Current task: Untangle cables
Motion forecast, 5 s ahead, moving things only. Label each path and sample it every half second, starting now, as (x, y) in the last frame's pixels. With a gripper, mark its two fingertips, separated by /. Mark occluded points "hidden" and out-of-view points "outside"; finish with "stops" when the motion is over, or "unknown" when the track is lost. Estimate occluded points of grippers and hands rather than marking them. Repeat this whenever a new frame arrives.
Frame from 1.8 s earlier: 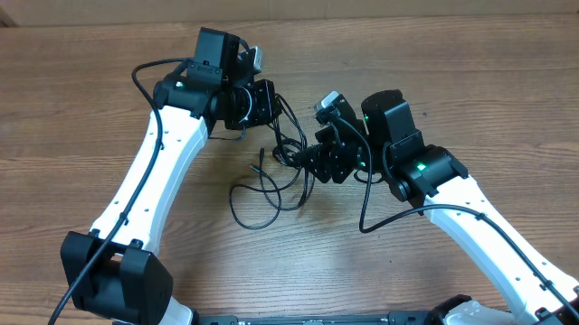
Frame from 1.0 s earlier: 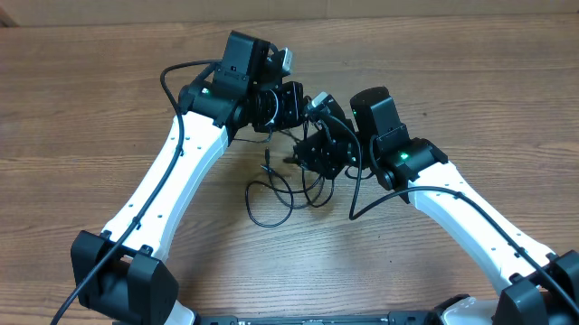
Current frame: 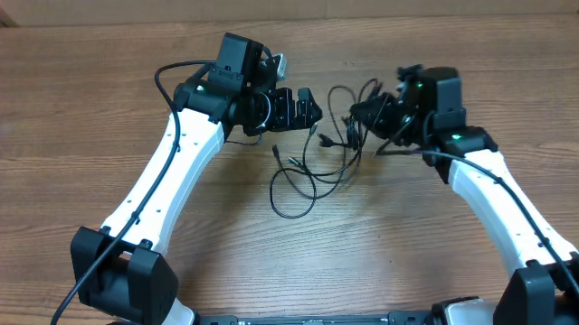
tangled black cables: (327, 150) (323, 149) (318, 148) (317, 148) (312, 150) (303, 157) (292, 165) (286, 169) stops
robot's left gripper: (281, 121)/(320, 115) (289, 118)/(327, 117) (320, 120)/(347, 132) (328, 123)/(337, 128) (332, 124)/(333, 124) (325, 140)/(326, 141) (317, 158)/(317, 159) (296, 158)/(297, 159) (295, 162)/(296, 163) (304, 162)/(304, 163) (303, 160)/(303, 161)
robot's right gripper: (353, 111)/(353, 111) (353, 94)/(353, 94) (353, 89)/(353, 89) (350, 91)/(350, 91) (338, 96)/(338, 96) (353, 98)/(357, 115) (341, 119)/(357, 121) (329, 108)/(344, 99) (316, 142)/(314, 118) (303, 146)/(302, 127) (303, 139)/(303, 137)

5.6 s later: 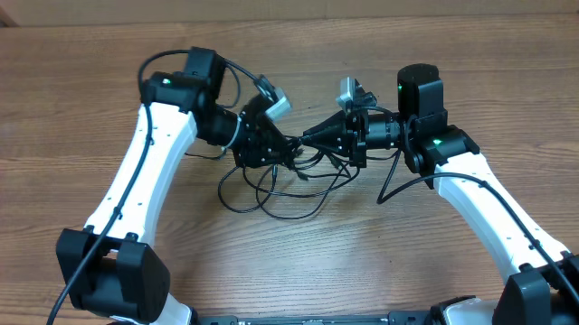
tangled black cables: (290, 172) (290, 171) (290, 171) (290, 170) (290, 169) (290, 167) (279, 162) (269, 158) (273, 160) stops
robot's left gripper: (288, 146)/(293, 154) (280, 137)/(287, 147) (294, 142)/(296, 146) (289, 145)/(295, 155) (289, 149)/(290, 149) (288, 134)/(288, 134) (277, 126)/(277, 126) (259, 123)/(259, 123) (276, 124)/(276, 124) (283, 126)/(283, 126) (284, 127)/(284, 127)
robot's right gripper: (305, 137)/(305, 137) (305, 136)/(305, 136) (307, 136)/(307, 136) (306, 137)/(306, 137) (307, 136)/(307, 135) (308, 131)/(308, 131) (308, 135)/(308, 135) (306, 143)/(306, 143) (306, 143)/(306, 142) (305, 158)/(306, 123) (307, 149)/(318, 118)

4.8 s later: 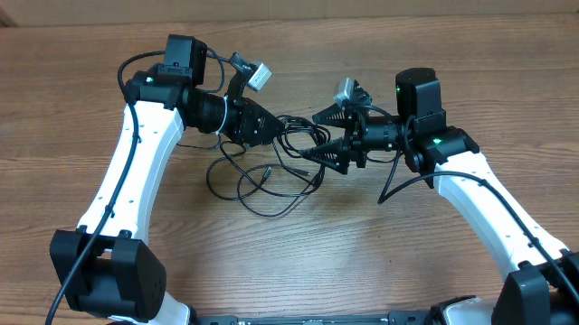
robot's left gripper: (283, 127)/(283, 127) (286, 126)/(286, 126) (282, 125)/(288, 129) (283, 129)/(289, 132) (286, 131)/(286, 131) (261, 126)/(261, 126) (260, 125)/(261, 125) (286, 130)/(286, 130) (289, 130)/(289, 130) (289, 130)/(289, 130) (282, 129)/(288, 131)
robot's right gripper: (305, 153)/(313, 120) (316, 131)/(317, 129) (314, 132)/(314, 132) (309, 134)/(309, 134) (310, 133)/(310, 133) (309, 134)/(309, 134) (307, 144)/(310, 126) (309, 143)/(320, 116) (316, 135)/(324, 121) (318, 131)/(318, 131) (312, 140)/(312, 140)

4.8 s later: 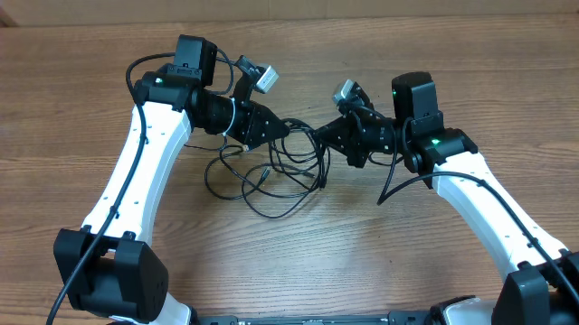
tangled black cables: (278, 165) (278, 168) (279, 175) (280, 186) (280, 183) (280, 169) (282, 167) (287, 168) (291, 169) (278, 161) (276, 153)
robot's left gripper: (284, 129)/(289, 131) (282, 129)/(288, 131) (282, 130)/(287, 132) (284, 131)/(285, 131) (277, 137)/(281, 139) (271, 142)/(282, 149) (266, 137)/(284, 150) (303, 166)/(304, 167) (309, 172)/(309, 172) (279, 153)/(279, 153) (288, 142)/(288, 142)
robot's right gripper: (315, 136)/(315, 136) (310, 138)/(310, 138) (309, 138)/(309, 138) (309, 138)/(309, 138) (309, 135)/(309, 135) (310, 97)/(310, 97) (309, 95)/(309, 95) (309, 96)/(309, 96) (309, 96)/(309, 96) (335, 98)/(350, 79) (324, 148)/(338, 126)

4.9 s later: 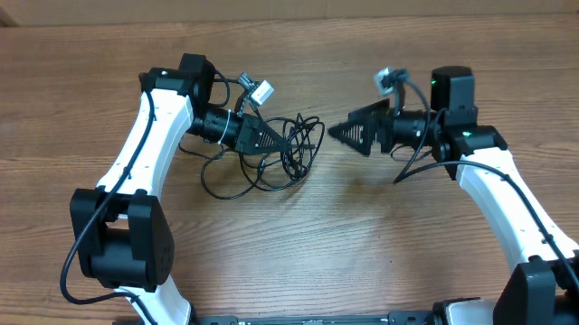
robot's left gripper: (286, 145)/(286, 145) (291, 138)/(291, 138) (291, 138)/(292, 138) (301, 143)/(301, 143) (301, 142)/(301, 142) (285, 149)/(286, 149) (277, 150)/(277, 150) (294, 142)/(294, 142) (298, 139)/(298, 140) (290, 140)/(300, 143) (287, 141)/(298, 145)
robot's right gripper: (331, 133)/(347, 117) (293, 180)/(298, 149) (293, 167)/(295, 153) (294, 161)/(295, 152) (296, 156)/(296, 156) (294, 156)/(294, 156) (297, 153)/(297, 152) (297, 158)/(300, 149) (299, 154)/(299, 154) stops

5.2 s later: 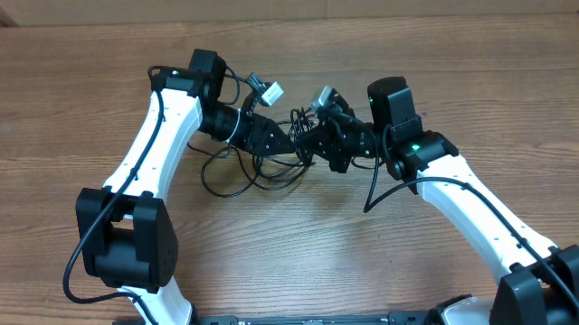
tangled black cables: (274, 152) (276, 149) (275, 150) (270, 148) (266, 149) (268, 149) (270, 148) (272, 148) (275, 148) (282, 149) (289, 147)
robot's left gripper: (287, 145)/(295, 147) (289, 147)/(298, 150) (306, 149)/(307, 150) (293, 149)/(293, 150) (290, 149)/(290, 149) (297, 147)/(297, 147) (303, 149)/(303, 149) (305, 147)/(305, 147) (314, 148)/(314, 149) (311, 151)/(312, 151) (305, 153)/(305, 153)
robot's right gripper: (298, 142)/(298, 142) (296, 131)/(296, 131) (297, 129)/(297, 129) (297, 129)/(297, 129) (304, 133)/(307, 130) (296, 139)/(313, 119) (295, 124)/(311, 110) (299, 121)/(309, 115) (303, 119)/(305, 117) (319, 113)/(319, 113) (359, 99)/(359, 99)

